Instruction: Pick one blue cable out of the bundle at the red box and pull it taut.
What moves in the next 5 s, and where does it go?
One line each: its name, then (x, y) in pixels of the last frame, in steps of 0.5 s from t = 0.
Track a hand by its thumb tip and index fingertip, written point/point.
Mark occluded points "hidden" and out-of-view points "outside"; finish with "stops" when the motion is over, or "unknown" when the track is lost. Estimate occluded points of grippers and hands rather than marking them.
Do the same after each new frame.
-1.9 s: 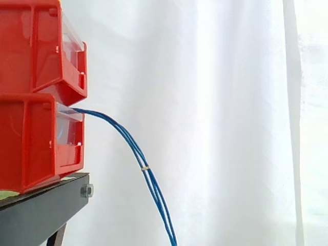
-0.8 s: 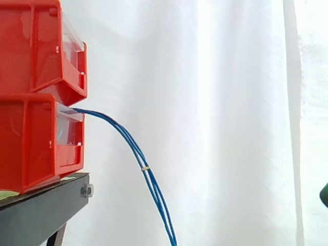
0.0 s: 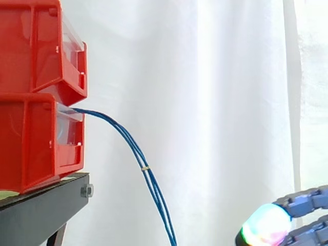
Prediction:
five-fingered robot hand: (327, 187)/(258, 237) (293, 177)/(214, 227) (256, 181)/(184, 229) (218, 190)/(152, 234) (185, 200)/(121, 239) (173, 181)/(116, 219) (167, 171)/(117, 206) (170, 169)/(124, 201) (171, 160)/(126, 191) (170, 156)/(127, 185) (169, 171)/(130, 196)

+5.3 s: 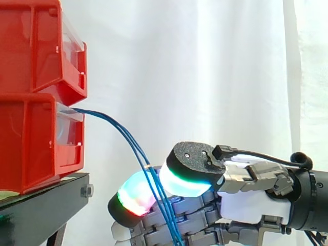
blue cable: (146, 158) (148, 158) (151, 157) (153, 157) (157, 158) (160, 158) (161, 159) (160, 162) (160, 160) stops
blue cable with yellow tie: (144, 158) (147, 158) (149, 156) (150, 155) (154, 155) (157, 156) stops
blue cable: (140, 160) (142, 159) (145, 158) (147, 158) (151, 158) (155, 158) (157, 159) (156, 159) (156, 157) stops
five-fingered robot hand: (169, 180)/(132, 202) (166, 183)/(135, 199) (164, 171)/(134, 190) (162, 154)/(131, 179) (161, 151)/(134, 175) (160, 148)/(137, 172) (159, 148)/(138, 172) (159, 151)/(138, 177) (160, 146)/(138, 179) (160, 141)/(138, 179) (156, 138)/(137, 176)

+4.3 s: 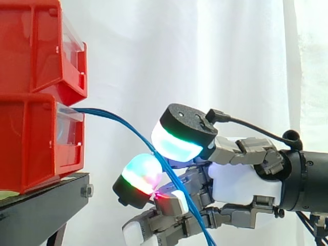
blue cable: (159, 158) (160, 158) (160, 158) (160, 158) (160, 160) (161, 158) (166, 157) (172, 154) (183, 152) (193, 148) (190, 147)
blue cable with yellow tie: (157, 156) (158, 157) (159, 157) (158, 157) (158, 158) (159, 157) (163, 155) (170, 152) (179, 148) (187, 143) (187, 145)
blue cable: (156, 156) (156, 156) (156, 156) (156, 156) (157, 157) (158, 155) (162, 154) (167, 151) (175, 148) (181, 143) (182, 143)
five-fingered robot hand: (161, 142)/(138, 180) (158, 140)/(137, 177) (154, 137)/(137, 174) (153, 140)/(136, 173) (158, 147)/(141, 181) (164, 153)/(150, 191) (162, 148)/(149, 180) (157, 123)/(144, 163) (159, 127)/(149, 156) (168, 112)/(155, 149) (161, 115)/(155, 149)

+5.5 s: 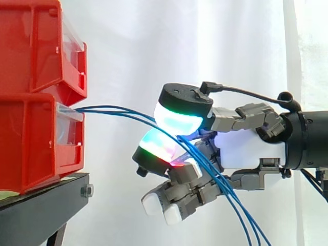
blue cable with yellow tie: (188, 145) (188, 142) (189, 144) (190, 146) (191, 147) (188, 143) (187, 140) (186, 141) (179, 149) (173, 153) (161, 153)
blue cable: (181, 146) (177, 146) (177, 145) (176, 145) (175, 144) (150, 151) (129, 156) stops
five-fingered robot hand: (164, 120)/(155, 149) (168, 107)/(156, 148) (170, 110)/(156, 147) (172, 113)/(156, 147) (173, 115)/(157, 147) (166, 114)/(155, 147) (160, 113)/(154, 148) (163, 116)/(154, 148) (171, 131)/(154, 147) (181, 142)/(154, 146) (171, 121)/(154, 144)

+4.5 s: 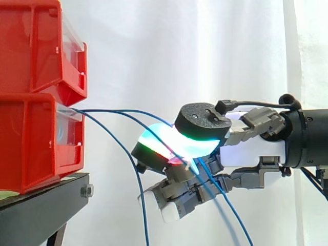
blue cable: (188, 145) (193, 145) (198, 146) (197, 143) (197, 145) (191, 146) (195, 145) stops
blue cable with yellow tie: (173, 153) (161, 153) (148, 153) (147, 153) stops
five-fingered robot hand: (181, 142)/(154, 146) (171, 121)/(154, 144) (161, 100)/(154, 141) (160, 106)/(153, 139) (159, 109)/(155, 142) (158, 108)/(156, 147) (157, 110)/(155, 145) (160, 108)/(155, 143) (162, 106)/(155, 142) (162, 107)/(154, 142) (163, 114)/(158, 146)

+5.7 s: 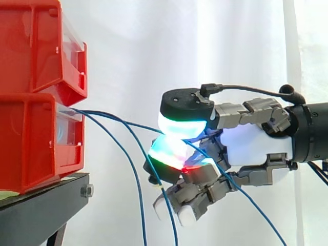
blue cable: (195, 148) (194, 159) (169, 190) (150, 169) stops
blue cable with yellow tie: (145, 154) (146, 153) (140, 156) (137, 156) stops
five-fingered robot hand: (168, 126)/(166, 156) (179, 147)/(179, 175) (206, 209)/(206, 235) (224, 243)/(224, 245) stops

